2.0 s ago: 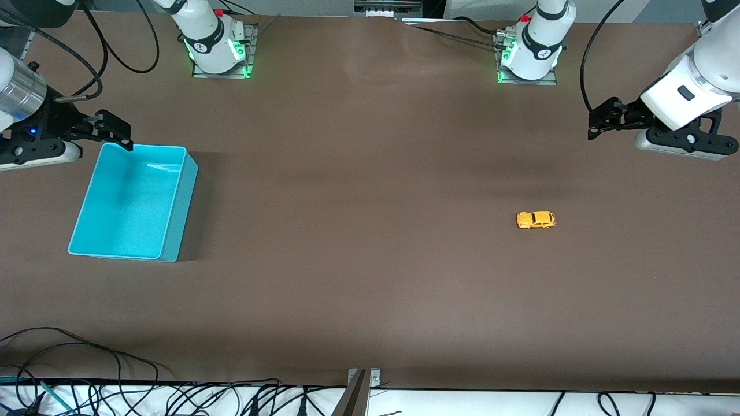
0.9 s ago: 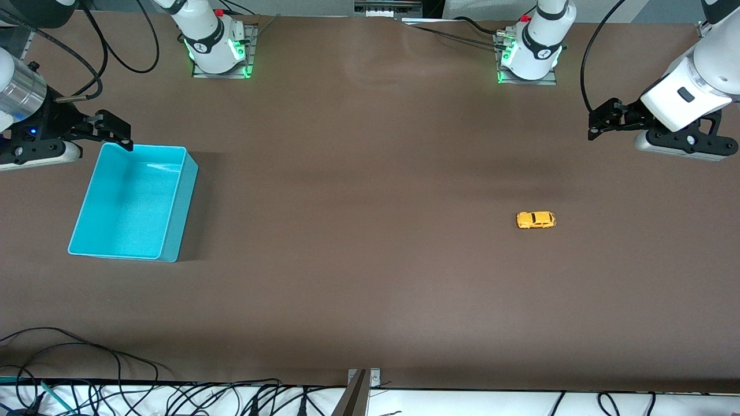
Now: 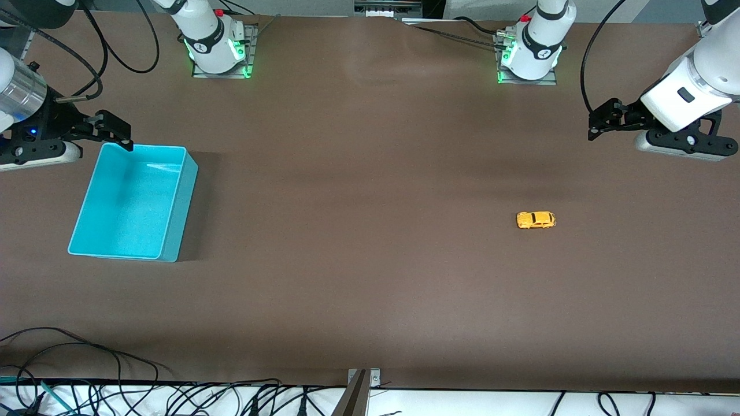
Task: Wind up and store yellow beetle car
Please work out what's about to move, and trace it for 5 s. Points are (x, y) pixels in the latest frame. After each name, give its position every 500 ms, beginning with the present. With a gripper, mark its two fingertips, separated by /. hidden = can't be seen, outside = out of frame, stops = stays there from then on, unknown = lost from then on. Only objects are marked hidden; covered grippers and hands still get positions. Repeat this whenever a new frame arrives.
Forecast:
robot's left gripper: (592, 136)/(637, 143) (592, 135)/(637, 142) (592, 135)/(637, 142) (591, 131)/(636, 138) (591, 131)/(637, 139) (592, 138)/(630, 159) (574, 175)/(601, 204) (554, 193)/(567, 224) (543, 208)/(548, 237) (540, 203)/(544, 232) (535, 210)/(537, 224)

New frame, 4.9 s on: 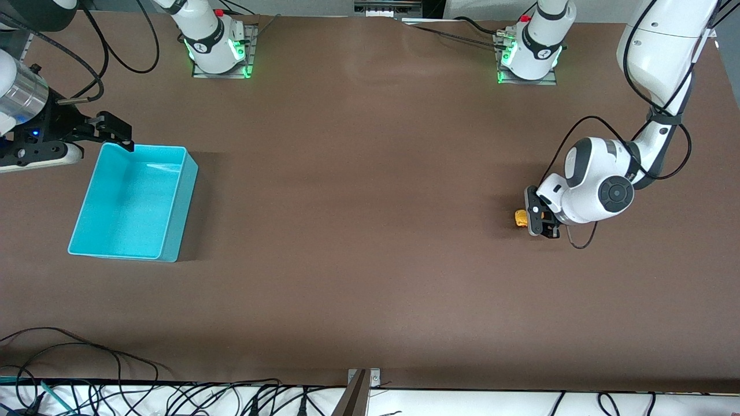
yellow beetle toy car: (534, 218) (536, 218) (538, 218) (543, 219) (556, 219) (570, 220) (582, 220) (596, 221) (609, 222) (618, 222) (607, 223)
robot's left gripper: (535, 209)/(537, 225) (537, 211)/(538, 225) (537, 211)/(538, 225) (544, 212)/(545, 225) (555, 212)/(557, 225) (572, 212)/(574, 225) (584, 213)/(585, 226) (598, 214)/(599, 228) (612, 215)/(612, 229) (620, 216)/(621, 230) (626, 216)/(627, 230)

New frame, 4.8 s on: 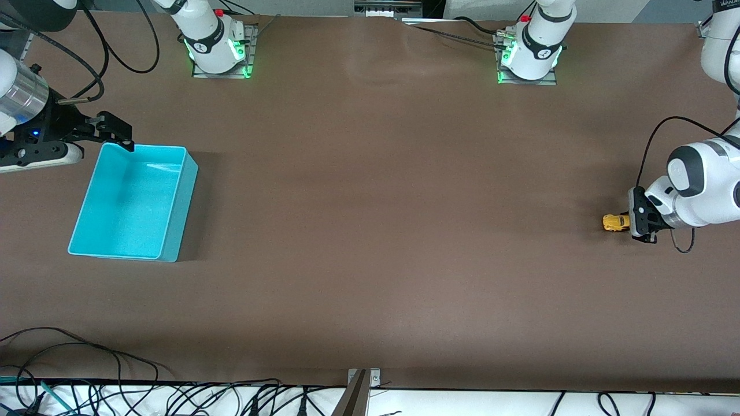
yellow beetle toy car: (622, 223) (582, 222) (543, 222) (503, 221) (320, 230) (243, 237) (212, 242) stops
robot's left gripper: (624, 216)/(625, 230) (626, 216)/(628, 230) (630, 202)/(632, 232) (636, 194)/(638, 225) (639, 181)/(643, 215) (653, 168)/(663, 203) (651, 157)/(674, 192) (615, 144)/(654, 169) (614, 151)/(659, 165) (606, 140)/(651, 150) (597, 136)/(643, 147)
robot's right gripper: (84, 154)/(130, 147) (84, 154)/(130, 147) (84, 154)/(130, 147) (84, 154)/(130, 147) (84, 154)/(130, 147) (84, 154)/(130, 147) (85, 154)/(131, 148) (114, 174)/(157, 166) (147, 202)/(187, 192) (164, 227)/(197, 209) (182, 245)/(208, 220)

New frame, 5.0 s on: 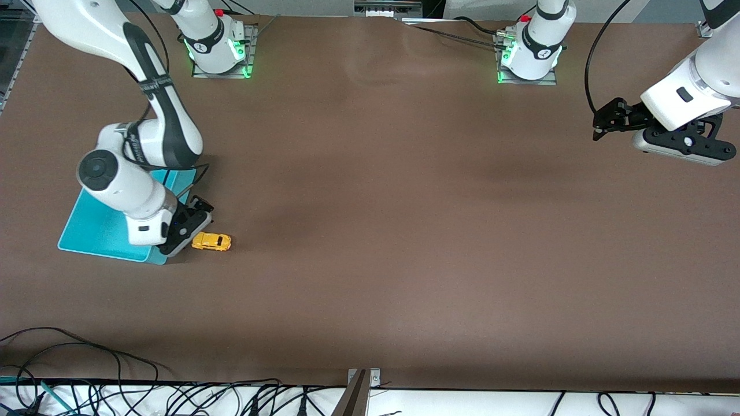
yellow beetle toy car: (212, 242) (212, 242) (212, 242) (212, 242) (212, 242) (212, 244) (211, 225) (195, 201) (158, 189) (125, 183) (120, 175)
robot's right gripper: (183, 245)/(208, 221) (209, 245)/(225, 218) (210, 250)/(221, 222) (204, 255)/(214, 227) (207, 256)/(216, 231) (210, 251)/(215, 237) (209, 235)/(213, 219) (195, 205)/(198, 188) (157, 203)/(157, 186) (119, 194)/(115, 179) (122, 184)/(117, 171)

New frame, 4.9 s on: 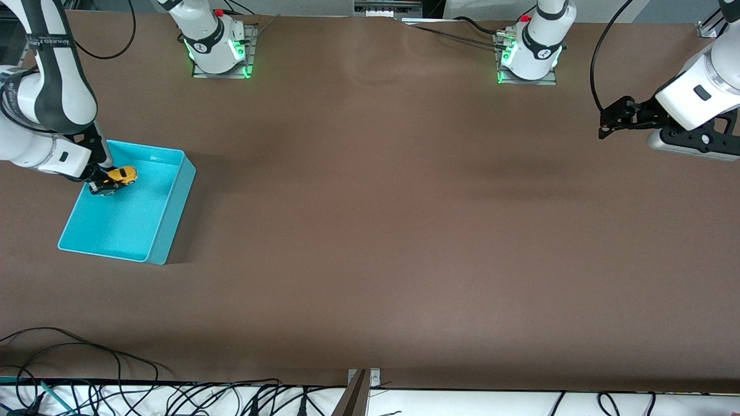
yellow beetle toy car: (119, 176) (125, 173) (130, 171) (135, 170) stops
robot's right gripper: (120, 186)/(115, 172) (132, 182)/(127, 170) (138, 178)/(133, 166) (135, 174)/(131, 163) (135, 177)/(129, 159) (129, 181)/(121, 157) (126, 193)/(121, 164) (138, 199)/(145, 168) (128, 197)/(153, 167) (117, 184)/(155, 164) (99, 154)/(143, 144)

